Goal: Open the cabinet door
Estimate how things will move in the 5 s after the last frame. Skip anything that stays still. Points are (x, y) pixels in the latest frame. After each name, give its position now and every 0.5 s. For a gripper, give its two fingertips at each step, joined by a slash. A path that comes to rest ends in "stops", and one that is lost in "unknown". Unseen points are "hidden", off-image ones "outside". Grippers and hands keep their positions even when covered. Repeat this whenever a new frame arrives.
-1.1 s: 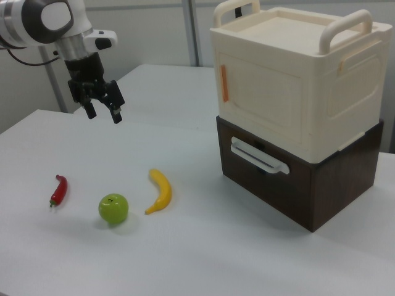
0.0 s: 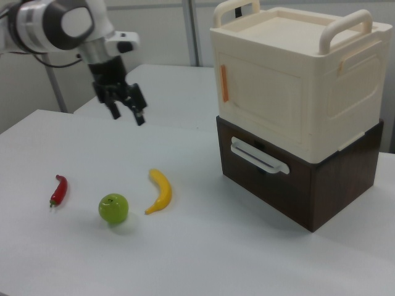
cream cabinet door with orange handle: (260, 95) (260, 95) (260, 95) (260, 95) (260, 95) (260, 95) (259, 95) (258, 96) (256, 98) (254, 99) (252, 100)
gripper: (141, 124)/(119, 118) (193, 119)/(171, 110) (221, 94)/(199, 84) (233, 86)/(211, 78) (232, 85)/(220, 82) (228, 84)/(223, 83) (227, 84)/(223, 83) (219, 89)/(216, 88) (215, 96)/(203, 91) (211, 76)/(189, 68) (214, 53)/(191, 45)

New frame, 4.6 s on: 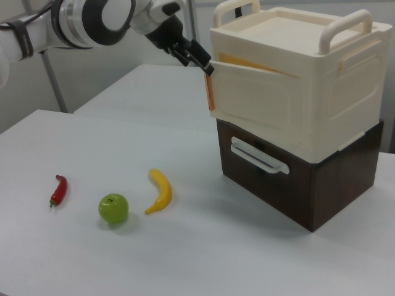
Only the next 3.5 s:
cream cabinet door with orange handle: (254, 99) (251, 101) (249, 102) (247, 106) (244, 117) (243, 127) (250, 132) (256, 138)
gripper: (211, 72)/(189, 64) (215, 50)/(192, 43) (223, 57)/(200, 49) (222, 73)/(198, 67) (212, 84)/(188, 80) (186, 108)/(162, 105) (145, 125)/(120, 123) (126, 135)/(101, 129)

